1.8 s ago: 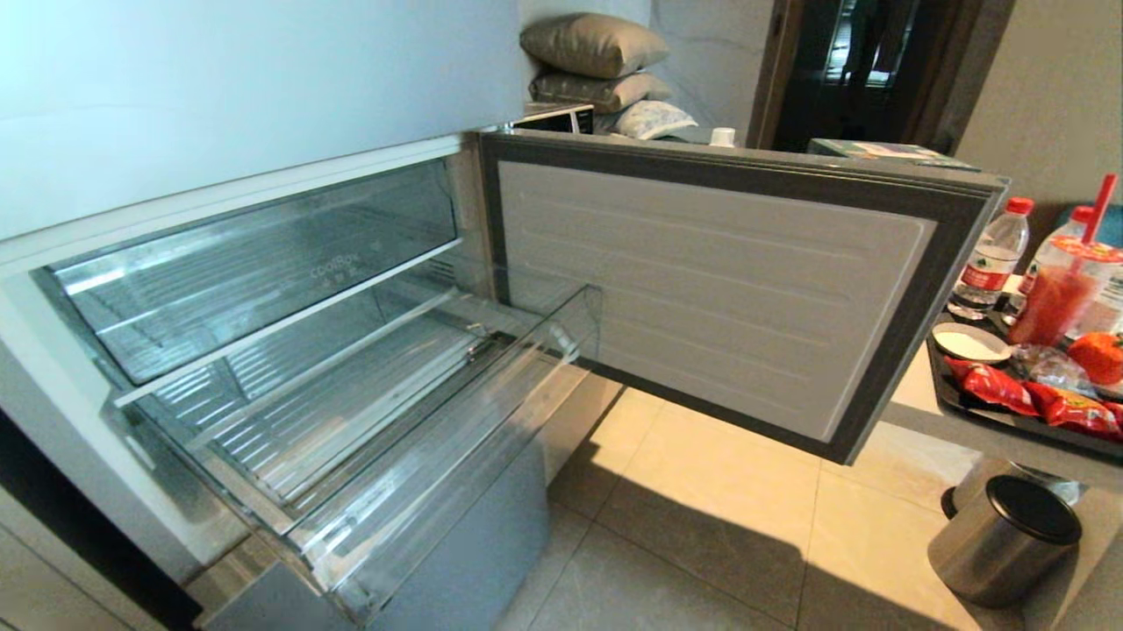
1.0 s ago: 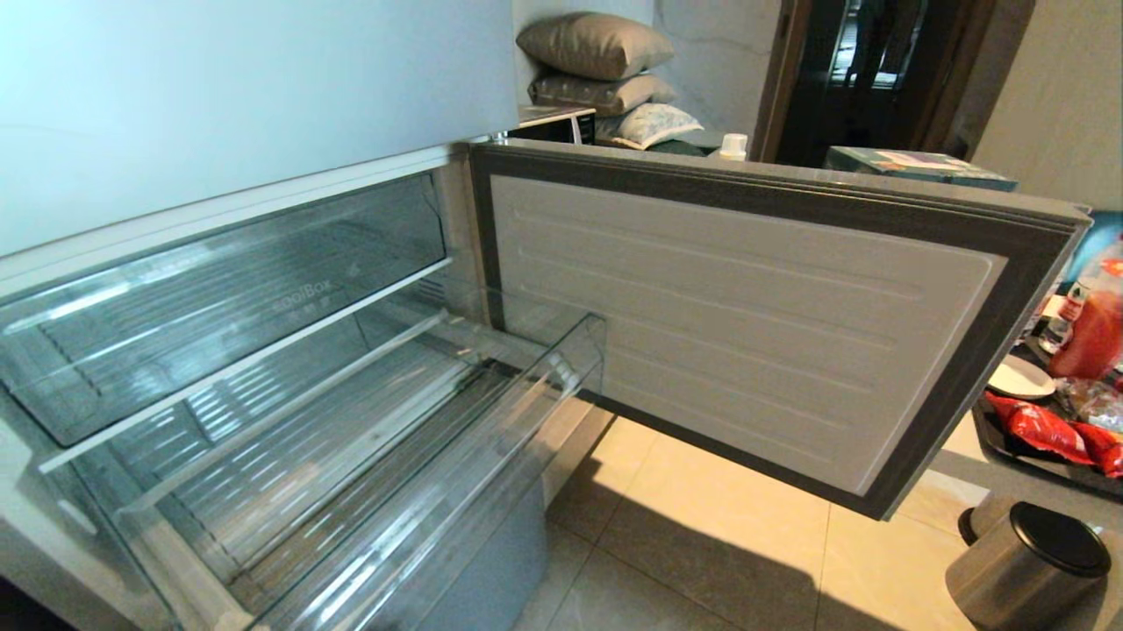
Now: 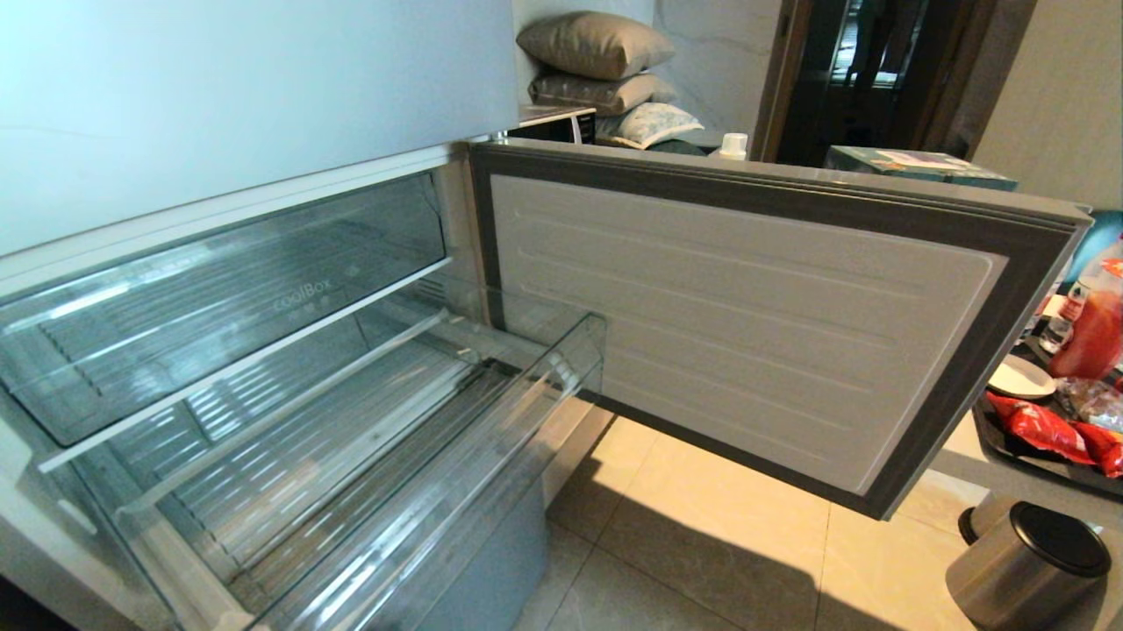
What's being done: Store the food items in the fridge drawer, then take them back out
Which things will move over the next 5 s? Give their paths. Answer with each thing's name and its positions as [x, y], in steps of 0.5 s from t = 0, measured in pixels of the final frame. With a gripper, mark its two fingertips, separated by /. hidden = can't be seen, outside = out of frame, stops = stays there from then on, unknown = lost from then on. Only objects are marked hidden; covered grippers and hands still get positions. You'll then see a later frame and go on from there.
robot's right gripper: outside outside outside outside outside outside outside outside outside [1099, 329]/outside [1037, 323]/[1092, 336]

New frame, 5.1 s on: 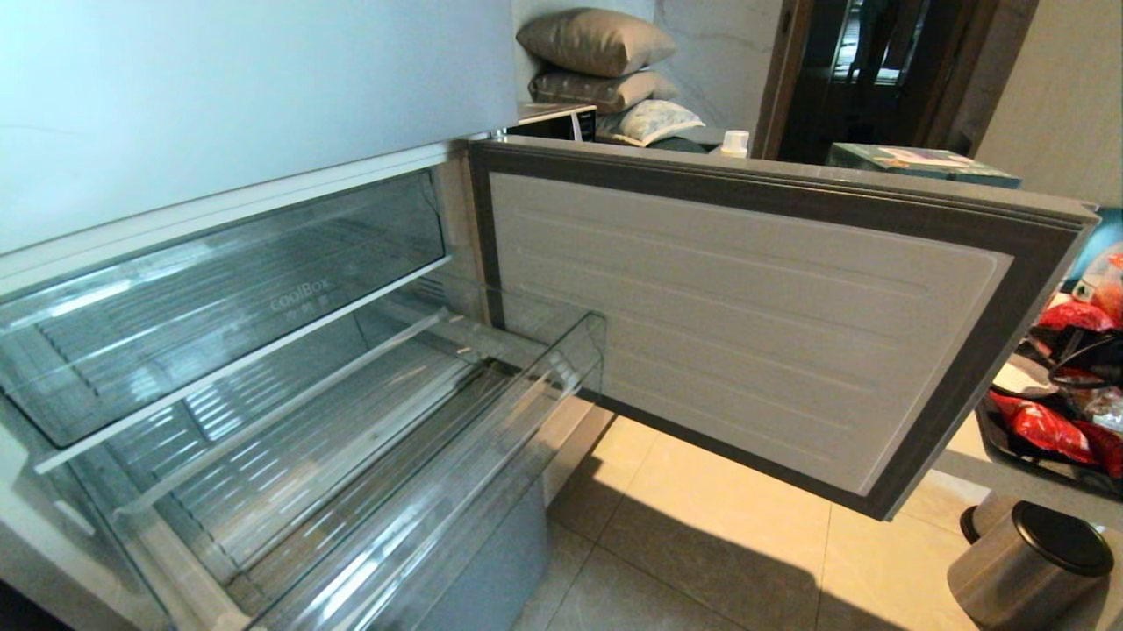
red snack packet: [1072, 317] [1050, 320] [1038, 327] [1032, 332] [1040, 326] [1044, 321] [1031, 335] [1021, 353] stops
robot's right gripper: [1028, 324]/[1080, 336] [978, 327]/[1026, 336] [963, 334]/[1010, 343] [959, 336]/[1021, 350] [966, 329]/[1038, 344] [966, 324]/[1042, 340] [945, 325]/[1021, 338] [948, 317]/[1026, 330] [996, 305]/[1053, 314] outside outside

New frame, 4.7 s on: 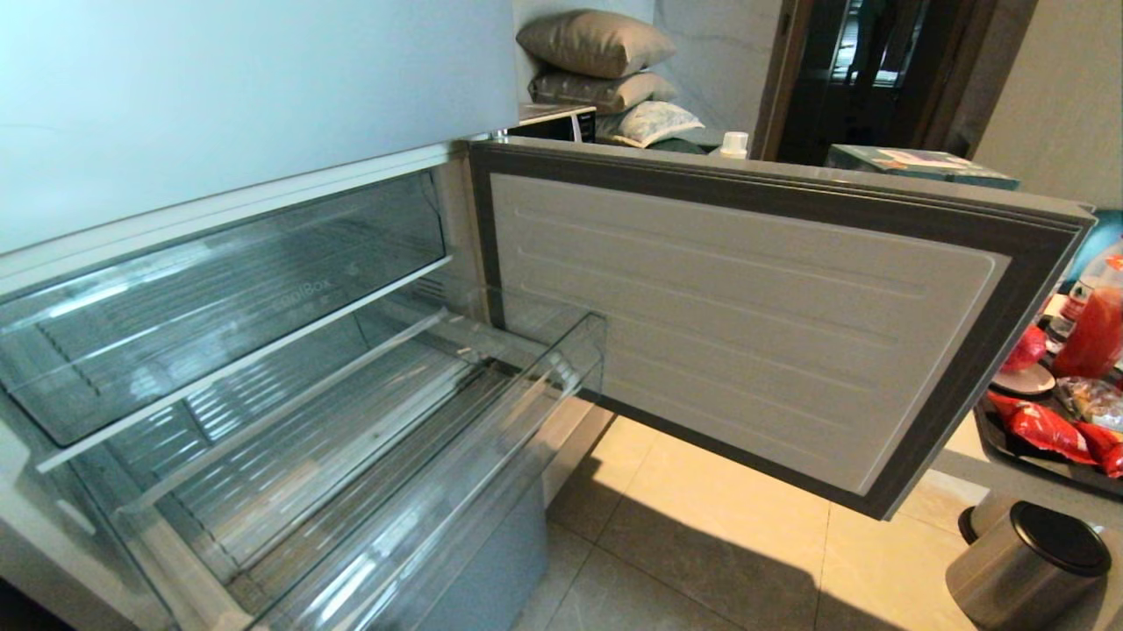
red snack packet: [1021, 347] [1020, 347] [1030, 351] [1086, 370] hidden hidden hidden hidden hidden hidden hidden
clear plastic fridge drawer: [363, 456] [363, 456] [371, 454] [464, 442] [618, 441] [734, 460] [760, 468] [755, 459] [729, 416] [708, 378] [697, 359]
silver fridge door: [730, 310] [730, 310] [739, 311] [838, 332] [988, 368] [1082, 388] [1102, 396] stops
robot's right gripper: outside outside outside outside outside outside outside [903, 504]/[905, 503] [830, 473]/[832, 473] [764, 415]/[765, 415] [758, 414]/[759, 414]

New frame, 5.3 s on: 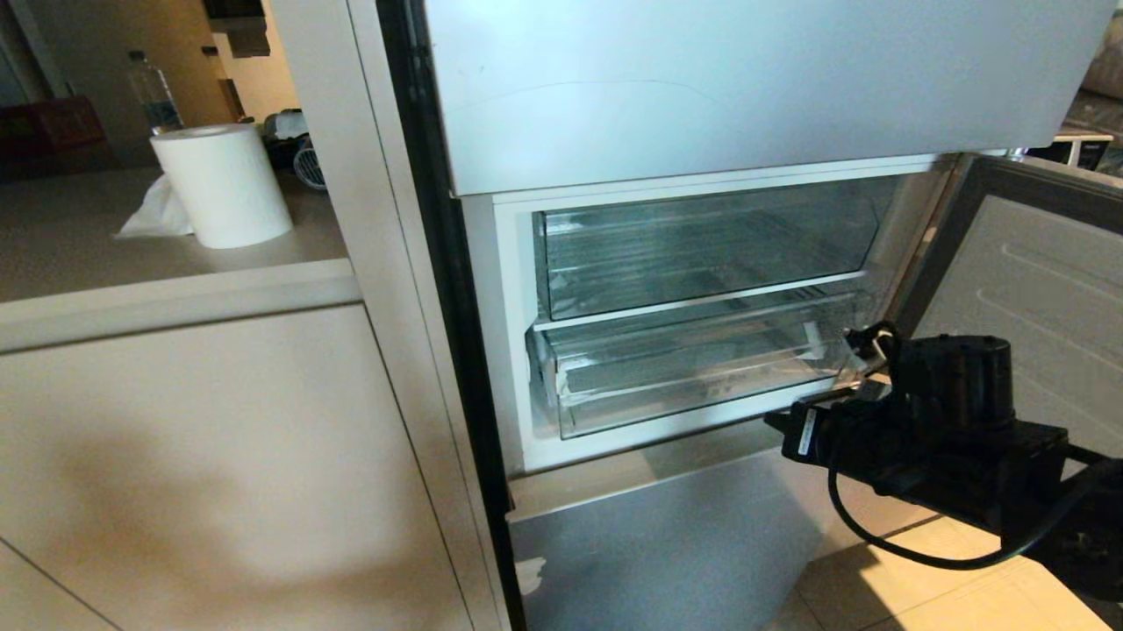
clear plastic fridge drawer: [695, 356] [695, 356] [694, 355] [691, 352] [691, 352] [691, 352] [691, 352] [690, 346] [682, 317] [674, 287] [669, 272]
silver fridge door: [1102, 396] [1102, 396] [1102, 396] [1102, 396] [1102, 396] [1102, 396] [1102, 396] [1095, 391] [1060, 363] [1026, 335] [1008, 319]
robot's right gripper: [765, 413]/[767, 413] [739, 394]/[741, 394] [716, 367]/[717, 368] [741, 363]/[742, 364] [885, 435]/[887, 435] [1117, 617]/[1120, 616] outside stops

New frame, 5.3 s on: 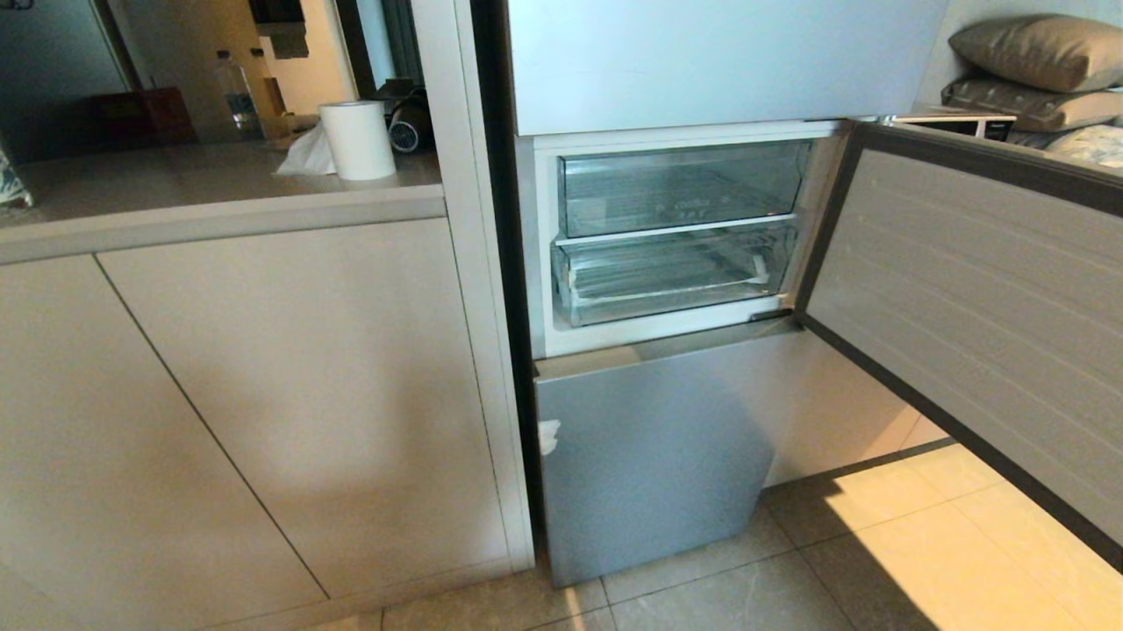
silver fridge door: [1004, 315] [1004, 315] [1004, 315] [1004, 315] [1004, 315] [1003, 316] [1000, 319] [985, 328] [969, 332] [906, 333] [827, 333]
robot's right gripper: outside outside outside outside outside outside outside outside outside outside [917, 311]/[918, 312]

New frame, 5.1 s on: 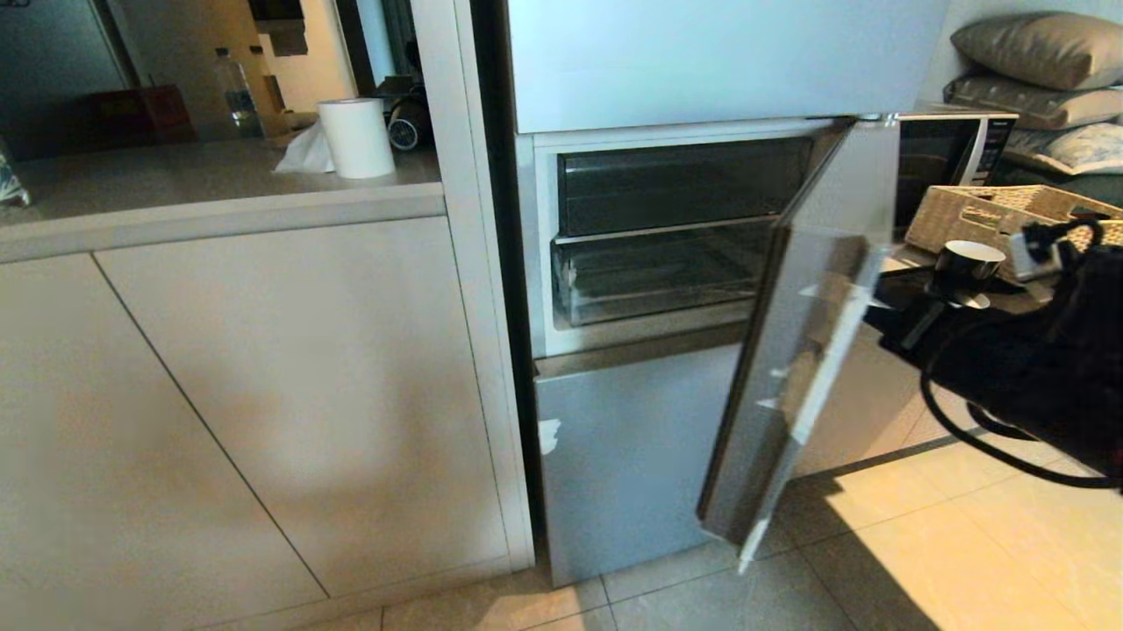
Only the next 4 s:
silver fridge door: [805, 333] [749, 287] [700, 245] stops
robot's right gripper: [856, 306]/[858, 307] [663, 245]/[664, 245] [604, 225]/[605, 225] [639, 254]/[640, 254] [884, 358]/[886, 359] outside outside outside outside

